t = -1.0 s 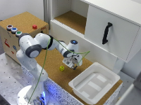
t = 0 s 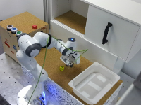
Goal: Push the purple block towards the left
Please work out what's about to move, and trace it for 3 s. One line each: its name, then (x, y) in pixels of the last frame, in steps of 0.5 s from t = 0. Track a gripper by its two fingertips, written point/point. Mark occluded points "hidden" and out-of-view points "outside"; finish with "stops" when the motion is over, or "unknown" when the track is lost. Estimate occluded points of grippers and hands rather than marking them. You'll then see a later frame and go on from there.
gripper: (72, 62)/(72, 62) (72, 64)/(72, 63) (70, 63)/(70, 63) (69, 61)/(69, 61) (67, 60)/(67, 60) (66, 59)/(66, 59) (64, 58)/(64, 58)

